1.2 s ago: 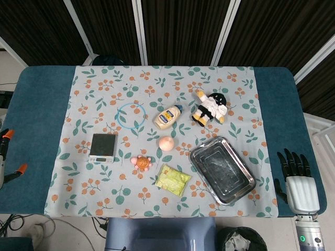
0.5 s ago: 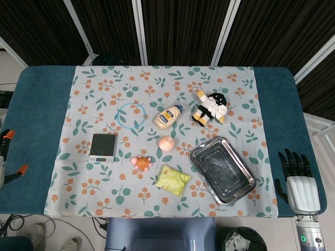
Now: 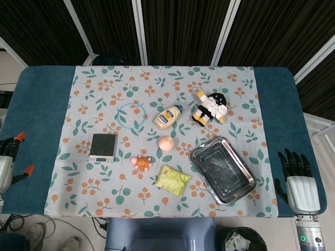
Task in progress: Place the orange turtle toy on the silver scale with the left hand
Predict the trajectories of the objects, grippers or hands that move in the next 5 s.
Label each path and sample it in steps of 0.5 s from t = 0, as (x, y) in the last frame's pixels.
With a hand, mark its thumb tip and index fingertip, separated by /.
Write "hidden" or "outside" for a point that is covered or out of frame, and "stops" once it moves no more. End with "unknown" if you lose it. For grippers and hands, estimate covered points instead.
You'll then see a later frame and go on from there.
left hand: (32, 165)/(24, 133) (51, 166)/(61, 148) (66, 170)/(78, 154) (76, 172)/(88, 157) (80, 173)/(92, 159) (79, 172)/(91, 158) (80, 172)/(91, 158) (81, 172)/(91, 159) (81, 173)/(92, 159) (81, 172)/(92, 159) (80, 170)/(89, 154)
right hand: (277, 179)/(279, 152) (280, 179)/(283, 152) stops

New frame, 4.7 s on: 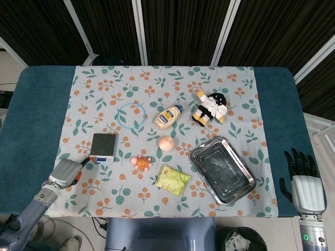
orange turtle toy: (141, 163) (141, 163) (141, 163) (141, 163) (141, 163) (141, 163) (141, 163) (138, 160) (130, 148) (102, 143) (101, 144)
left hand: (81, 172)/(92, 158) (79, 168)/(87, 151) (97, 167)/(110, 138) (122, 167)/(137, 137) (134, 166)/(147, 142) (140, 168)/(153, 147) (142, 169)/(157, 152) (139, 165)/(153, 150) (130, 154)/(143, 138) (103, 149)/(114, 131) (104, 151)/(113, 134)

